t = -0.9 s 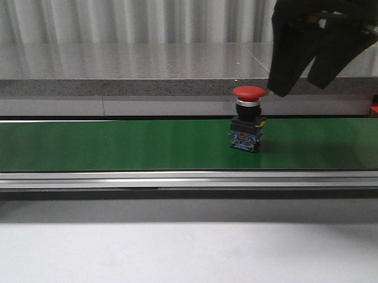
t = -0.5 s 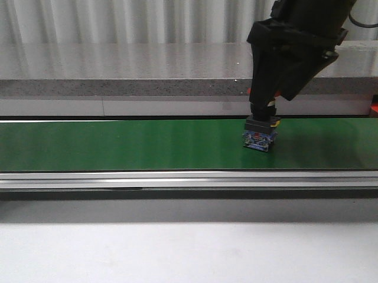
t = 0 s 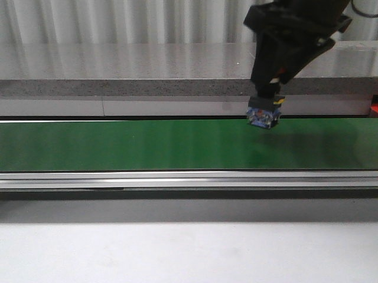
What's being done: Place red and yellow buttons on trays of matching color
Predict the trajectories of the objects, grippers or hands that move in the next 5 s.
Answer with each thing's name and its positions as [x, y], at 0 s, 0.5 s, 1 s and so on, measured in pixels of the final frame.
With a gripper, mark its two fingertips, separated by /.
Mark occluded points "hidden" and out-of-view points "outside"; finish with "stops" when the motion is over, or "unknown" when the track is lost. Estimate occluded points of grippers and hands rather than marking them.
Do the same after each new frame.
robot's right gripper: [270, 84]/[289, 81] outside outside outside outside outside outside outside outside outside outside

